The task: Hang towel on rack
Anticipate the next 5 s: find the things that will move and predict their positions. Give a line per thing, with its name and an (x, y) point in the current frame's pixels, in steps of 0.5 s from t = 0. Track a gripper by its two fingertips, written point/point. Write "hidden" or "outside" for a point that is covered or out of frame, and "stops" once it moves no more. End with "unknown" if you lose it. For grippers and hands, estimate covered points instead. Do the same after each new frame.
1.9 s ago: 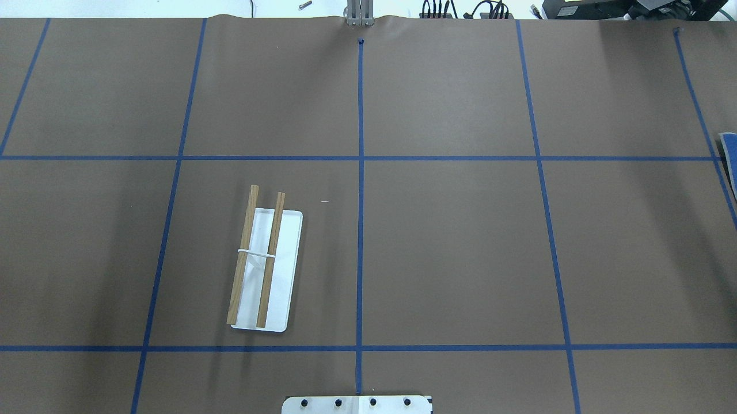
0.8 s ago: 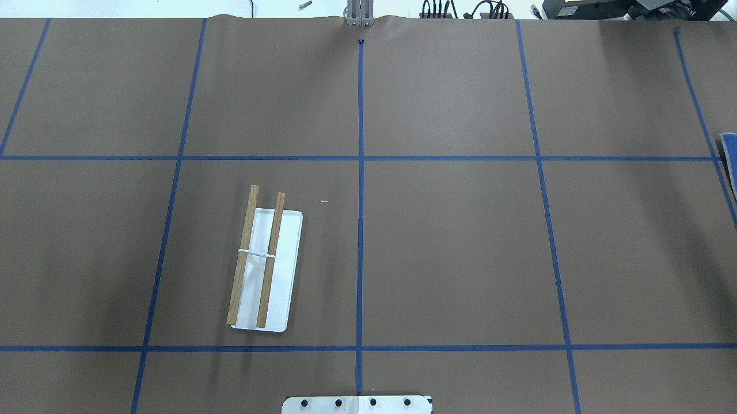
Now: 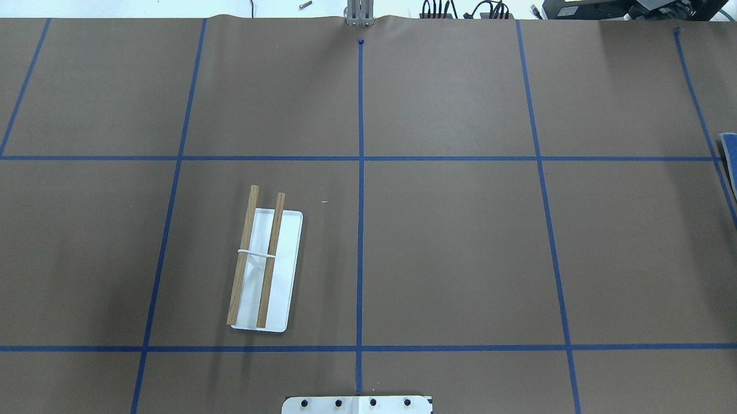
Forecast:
blue towel: (732, 163) (732, 163) (732, 163) (732, 163) (732, 163) (732, 163) (731, 161) (728, 148) (711, 111) (652, 84) (556, 100)
robot's left gripper: outside outside outside outside outside outside outside outside outside outside (37, 40)/(79, 38)
robot's right gripper: outside outside outside outside outside outside outside outside outside (678, 51)/(678, 51) (561, 58)/(561, 58)

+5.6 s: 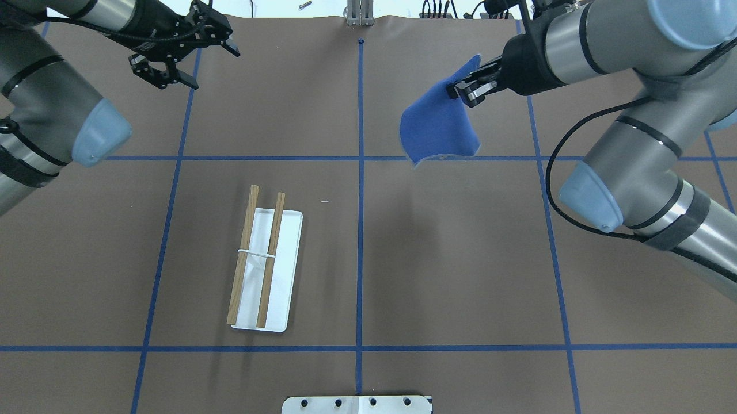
blue towel: (440, 120) (402, 124) (364, 129) (360, 131) (364, 133) (359, 134) (348, 136) (333, 166) (310, 197) (277, 219) (257, 227)
robot's left gripper: (193, 81)/(232, 54) (259, 89)/(281, 41) (310, 108)/(323, 57) (333, 145)/(349, 95) (349, 146)/(359, 116) (354, 131)/(355, 129) (344, 130)/(345, 128) (319, 168)/(320, 165) (290, 200)/(292, 198) (251, 220)/(252, 218) (224, 236)/(227, 232)
robot's right gripper: (452, 91)/(453, 90) (394, 99)/(395, 99) (369, 100)/(370, 100) (369, 100)/(370, 100) (369, 99)/(370, 99) (363, 105)/(372, 103) (367, 108)/(411, 108) (428, 106)/(476, 106) (490, 106)/(535, 92) (546, 90)/(587, 69) (582, 80)/(622, 59)

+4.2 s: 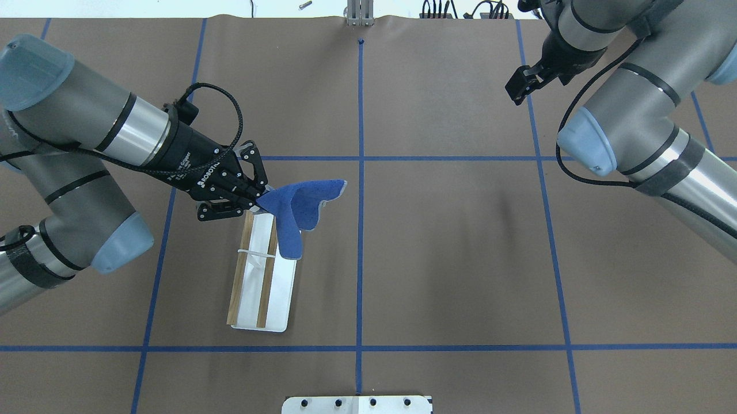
blue towel: (297, 209) (259, 227) (259, 225) (262, 221) stops
robot's left gripper: (277, 208)/(279, 206) (228, 232)/(231, 229) (221, 239)/(231, 227) (206, 244)/(235, 206) (192, 210)/(222, 169) (159, 169)/(186, 127) (103, 130)/(131, 95) (23, 115)/(58, 101) outside outside outside
robot's right gripper: (517, 100)/(559, 81) (568, 83)/(609, 62) (586, 80)/(626, 59) (588, 80)/(628, 59) (594, 76)/(634, 56) (618, 71)/(660, 53) (698, 77)/outside outside outside outside outside

